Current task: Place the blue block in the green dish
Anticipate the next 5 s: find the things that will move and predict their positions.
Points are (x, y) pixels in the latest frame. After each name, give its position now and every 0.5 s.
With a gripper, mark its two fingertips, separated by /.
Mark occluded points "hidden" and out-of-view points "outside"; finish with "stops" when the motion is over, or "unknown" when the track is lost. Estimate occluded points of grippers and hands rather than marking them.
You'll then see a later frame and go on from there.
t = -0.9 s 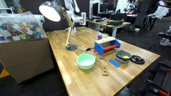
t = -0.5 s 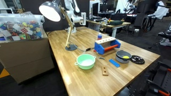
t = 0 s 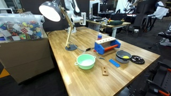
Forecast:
gripper: (138, 36)/(135, 37) (132, 42)/(128, 44) (129, 43)/(124, 45) (127, 43)/(120, 46) (118, 48)/(111, 52) (118, 48)/(111, 52) (118, 53)/(111, 57) (118, 57)/(111, 61) (118, 60)/(111, 64) (117, 61)/(111, 65) (117, 61)/(110, 65)

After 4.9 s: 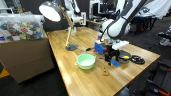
blue block with holes: (114, 63) (114, 63) (114, 63) (112, 62) (109, 52) (103, 47) (100, 46) (96, 47) (89, 51) (84, 55) (86, 60)
gripper: (117, 61)/(110, 65) (117, 62)/(111, 66) (115, 63)/(111, 66) (113, 61)/(111, 62) (110, 50)/(108, 52) (104, 46)/(102, 48) (100, 46)/(98, 48) (97, 44)/(95, 47) (86, 48)/(85, 51) (84, 54)/(83, 57) (87, 58)/(86, 61)

